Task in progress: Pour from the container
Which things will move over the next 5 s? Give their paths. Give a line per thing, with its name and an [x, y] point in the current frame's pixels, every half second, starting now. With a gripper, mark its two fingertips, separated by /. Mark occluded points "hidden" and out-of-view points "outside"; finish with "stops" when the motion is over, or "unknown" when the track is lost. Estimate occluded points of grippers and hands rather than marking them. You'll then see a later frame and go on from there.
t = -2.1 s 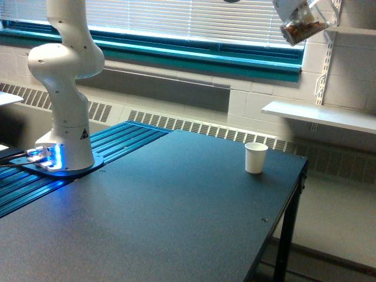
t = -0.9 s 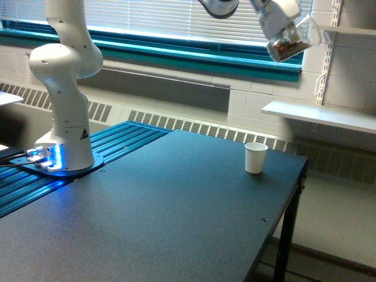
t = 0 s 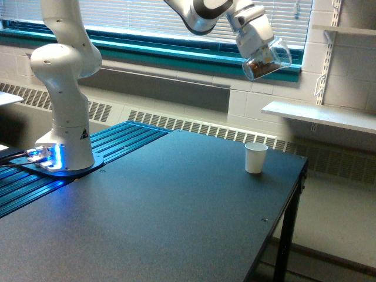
clear plastic cup: [267, 59] [256, 72] [247, 81] [241, 90] [235, 100] [229, 109] [231, 114] [233, 120] [234, 123] [235, 125] [236, 127]
brown nuts: [263, 69] [251, 83] [243, 90] [237, 99] [231, 108] [224, 116] [226, 121] [228, 126] [230, 129] [230, 131] [231, 133]
gripper: [265, 65]/[264, 65] [254, 78]/[253, 78] [246, 86]/[245, 86] [240, 96]/[240, 96] [233, 107]/[232, 106] [227, 113]/[227, 112] [230, 116]/[229, 116] [230, 123]/[230, 123] [232, 126]/[231, 126] [232, 128]/[231, 128] [233, 131]/[232, 130]

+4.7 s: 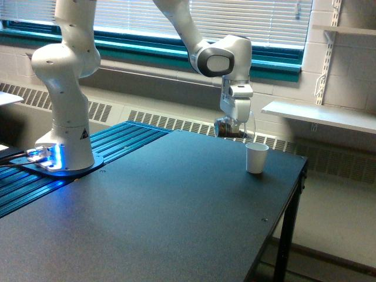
brown nuts: [230, 132] [232, 134] [233, 136] [234, 137] [234, 137] [236, 138] [236, 138] [237, 139] stops

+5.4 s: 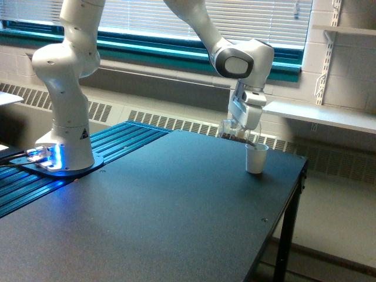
clear plastic cup: [240, 130] [241, 130] [241, 129] [241, 128] [240, 128] [240, 128] [240, 128] [241, 128] [242, 127] [236, 124] [221, 119]
gripper: [237, 133]/[237, 132] [238, 132]/[238, 131] [238, 131]/[237, 131] [238, 129]/[238, 128] [236, 129]/[235, 128] [236, 130]/[236, 129] [237, 129]/[237, 128] [238, 129]/[237, 128] [239, 129]/[238, 128] [234, 128]/[233, 127] [216, 116]/[215, 115]

